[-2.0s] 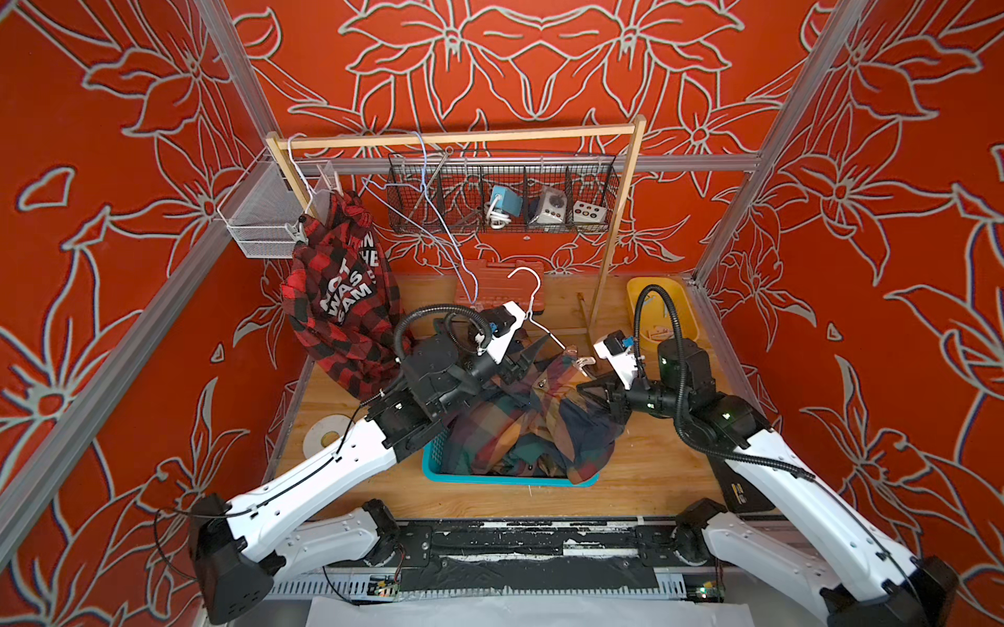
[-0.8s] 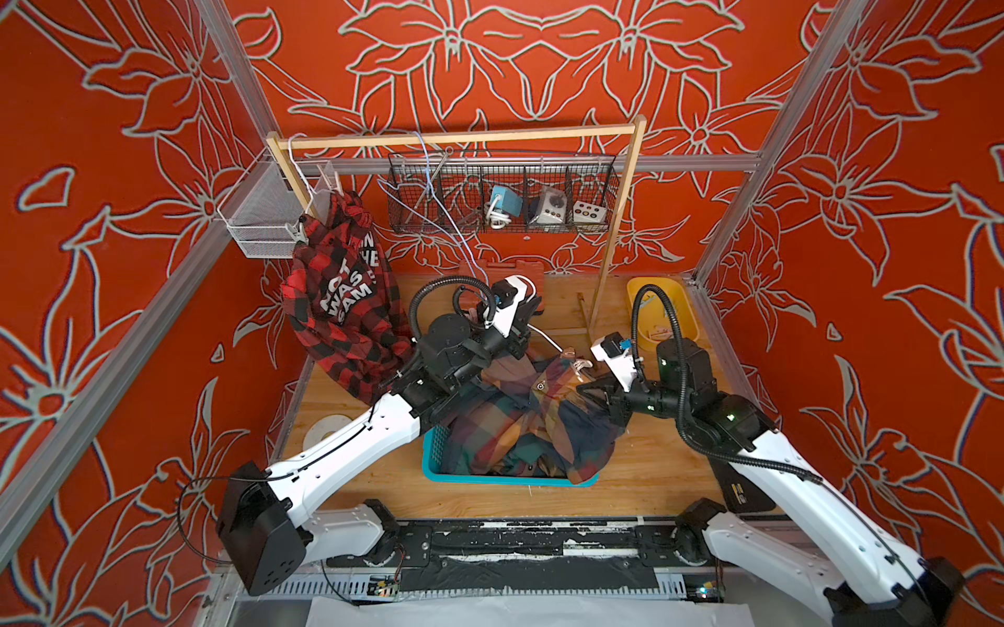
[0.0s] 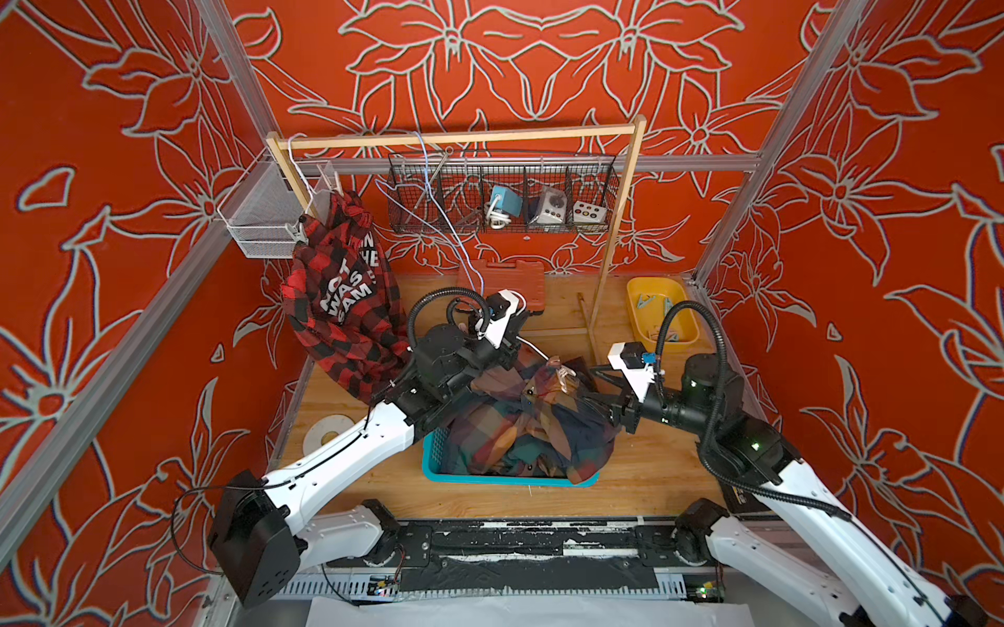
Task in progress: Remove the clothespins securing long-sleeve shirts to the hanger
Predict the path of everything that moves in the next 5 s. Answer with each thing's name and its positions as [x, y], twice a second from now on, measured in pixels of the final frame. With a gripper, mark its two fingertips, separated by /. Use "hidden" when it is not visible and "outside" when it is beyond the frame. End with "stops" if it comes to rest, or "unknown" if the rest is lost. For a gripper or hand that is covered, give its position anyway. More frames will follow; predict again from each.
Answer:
pale pink clothespin: [565, 375] [564, 373] [563, 371] [563, 371] [561, 370] [560, 368] [579, 357] [623, 313] [641, 320] [656, 326] hidden
right gripper: [584, 397]/[590, 370] [567, 397]/[583, 371] [557, 395]/[572, 371] [557, 387]/[568, 368] [558, 380]/[566, 367] [559, 373]/[563, 367] [574, 364]/[579, 357] [626, 315]/[626, 309] [640, 317]/[640, 308] [639, 323]/[641, 311] [579, 350]/[590, 329]

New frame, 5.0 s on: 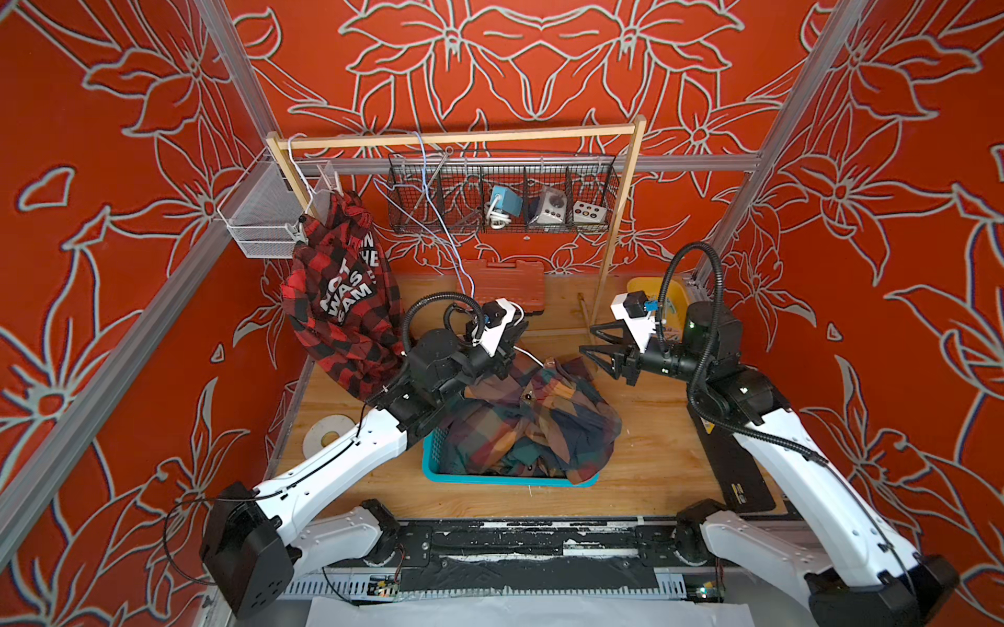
white wire hanger: [511, 359] [513, 359] [524, 357] [536, 354] [543, 353] [545, 352] [546, 348] [542, 349] [537, 349] [534, 351] [534, 357]
left gripper: [527, 323]/[522, 318] [532, 326]/[525, 318] [518, 339]/[516, 327] [504, 351]/[506, 335] [497, 353]/[500, 335] [489, 351]/[491, 331] [493, 351]/[494, 329] [494, 354]/[493, 327] [496, 357]/[493, 326] [499, 350]/[497, 335] [499, 346]/[497, 340]
right gripper: [579, 350]/[590, 329] [543, 375]/[552, 357] [551, 370]/[558, 358] [560, 366]/[564, 359] [565, 364]/[568, 359] [567, 363]/[570, 359] [567, 361]/[570, 356] [561, 361]/[564, 356] [555, 361]/[558, 356] [553, 363]/[556, 358] [553, 371]/[556, 366]

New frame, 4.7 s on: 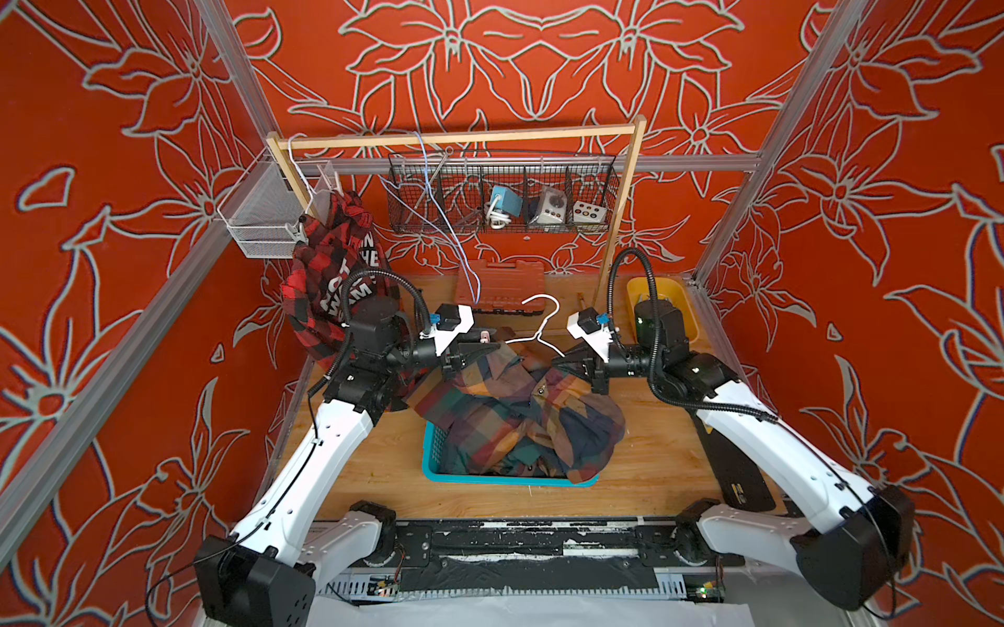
white wire hanger: [533, 351] [535, 361] [536, 371] stops
pink clothespin: [485, 337] [483, 335] [481, 333] [489, 332] [500, 329] [505, 328] [505, 326] [506, 325] [532, 324] [576, 317] [624, 308]
left gripper: [500, 346]/[499, 340] [498, 346]/[496, 339] [495, 345]/[494, 339] [506, 342]/[504, 336] [518, 338]/[515, 333] [522, 335]/[519, 331] [524, 334]/[521, 329] [524, 333]/[521, 328] [528, 342]/[525, 336] [529, 351]/[523, 343] [529, 359]/[520, 349]
right gripper: [552, 364]/[555, 359] [554, 375]/[557, 370] [556, 387]/[559, 381] [564, 388]/[571, 374] [552, 375]/[564, 354] [511, 362]/[524, 342] [506, 353]/[520, 335] [501, 344]/[513, 328] [528, 340]/[535, 331] [573, 328]/[577, 319] [621, 312]/[622, 303]

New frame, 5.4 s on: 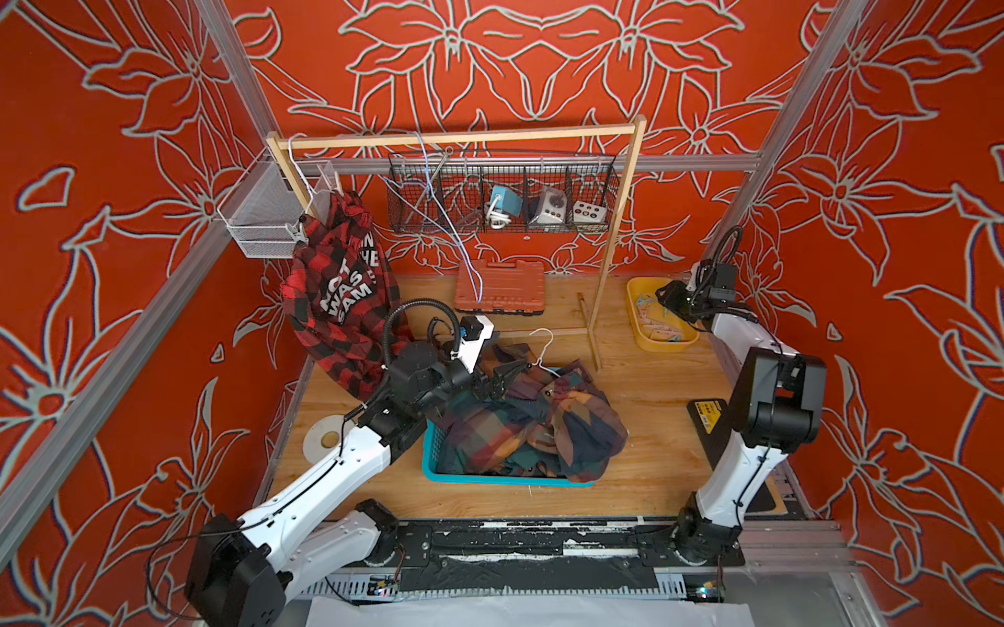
white wire hanger: [533, 379] [532, 375] [531, 372] [526, 369] [539, 355] [562, 338] [571, 345] [570, 346] [570, 346] [566, 353] [562, 361]
multicolored plaid shirt: [525, 417] [525, 416] [525, 415] [525, 414] [527, 407] [533, 397] [540, 398] [539, 399] [537, 403] [539, 411] [541, 419]
pink clothespin: [662, 301] hidden [653, 324] [653, 324] hidden hidden hidden hidden hidden hidden hidden
left gripper: [529, 365]/[518, 354] [519, 394]/[511, 384] [515, 406]/[508, 397] [515, 405]/[508, 397] [504, 381]/[498, 374] [490, 349]/[484, 343] [491, 350]/[487, 345] [480, 339]/[475, 333] [455, 342]/[452, 334] [464, 357]/[459, 350] [472, 371]/[466, 365]
right gripper: [659, 299]/[657, 290] [605, 322]/[606, 313] [553, 349]/[555, 339] [522, 354]/[525, 346] [537, 337]/[539, 330] [569, 319]/[571, 313] [579, 325]/[580, 319] [578, 326]/[580, 320] [580, 326]/[581, 321] [577, 333]/[579, 327] [574, 340]/[576, 334]

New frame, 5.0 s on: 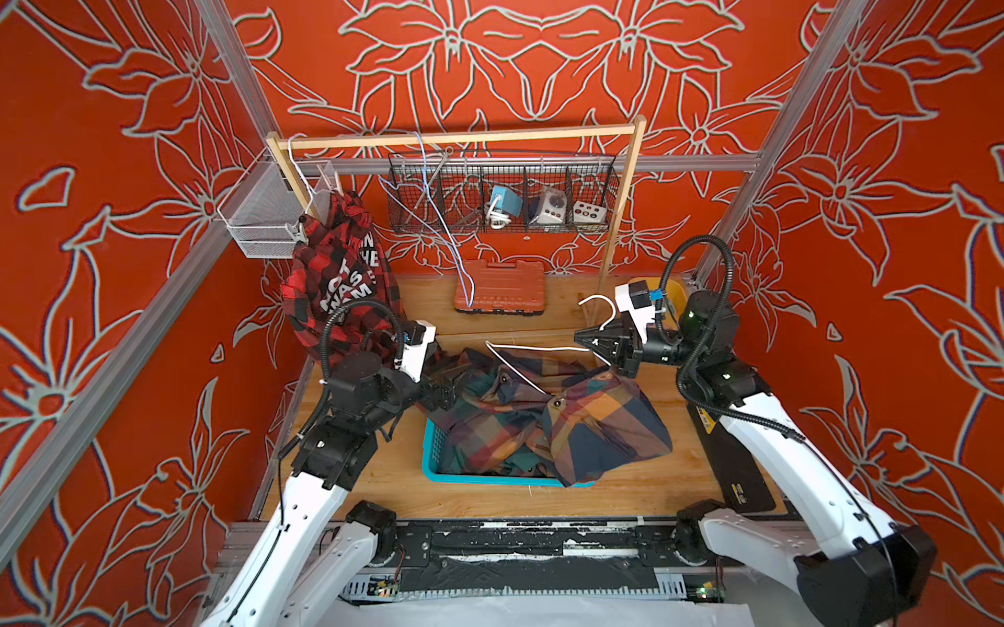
white wire hanger: [562, 361] [552, 373] [548, 375] [541, 359] [530, 329] [526, 304] [534, 300] [533, 298] [533, 299] [536, 306] [538, 317]
multicolored plaid shirt: [541, 419] [540, 424] [541, 426] [539, 424] [535, 419] [532, 415] [529, 415] [518, 415] stops
left gripper: [472, 371]/[466, 365] [508, 375]/[504, 359] [527, 385]/[525, 371] [519, 373]/[518, 362] [500, 340]/[497, 332] [486, 312]/[482, 307] [494, 307]/[489, 302] [494, 306]/[489, 301] [495, 307]/[490, 303] [502, 312]/[497, 307] [506, 319]/[503, 314]
right gripper: [574, 340]/[576, 334] [556, 352]/[558, 347] [547, 354]/[549, 349] [556, 359]/[561, 350] [582, 367]/[590, 354] [615, 382]/[621, 365] [617, 417]/[628, 401] [558, 419]/[569, 403] [538, 407]/[549, 390] [593, 385]/[609, 363] [615, 359]/[636, 334]

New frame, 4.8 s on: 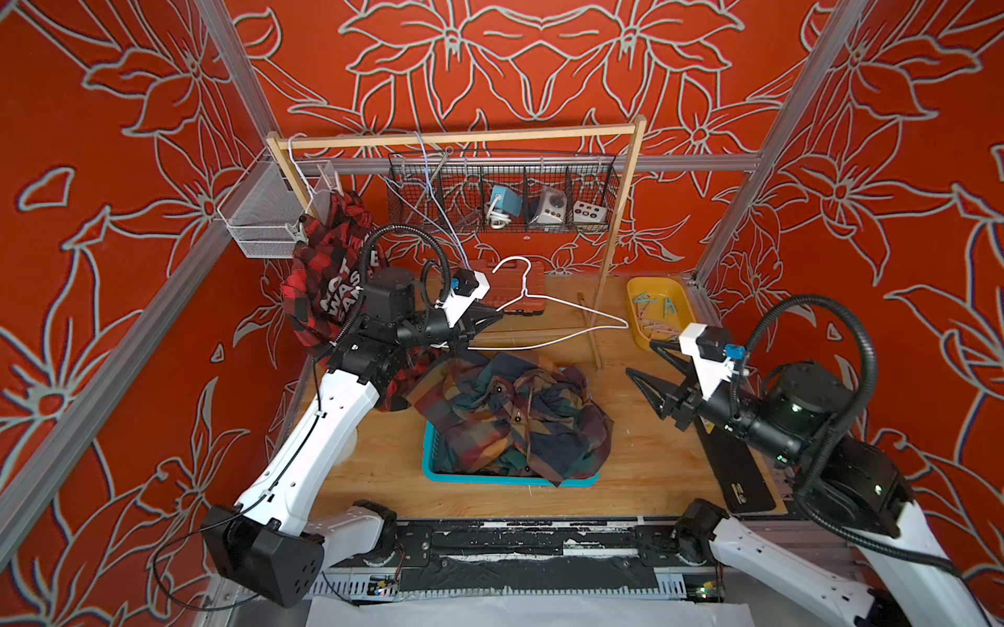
white wire hanger: [540, 313] [534, 323] [531, 321] [544, 315] [558, 282] [570, 243] [583, 204] [583, 205] [582, 209] [574, 209] [565, 205]
left gripper: [505, 315]/[502, 310] [506, 324]/[503, 320] [502, 325]/[499, 319] [502, 332]/[483, 294] [489, 321]/[461, 298] [472, 305]/[438, 310] [455, 289]/[414, 322] [416, 279]/[375, 290] [368, 282]/[337, 239] [353, 277]/[329, 243] [348, 284]/[322, 257]
right gripper: [626, 370]/[649, 343] [600, 344]/[617, 320] [591, 336]/[596, 328] [610, 347]/[613, 342] [619, 320]/[622, 315] [624, 284]/[627, 278] [630, 247]/[631, 241] [627, 254]/[629, 245] [620, 275]/[626, 266] [607, 299]/[627, 292] [607, 304]/[627, 298]

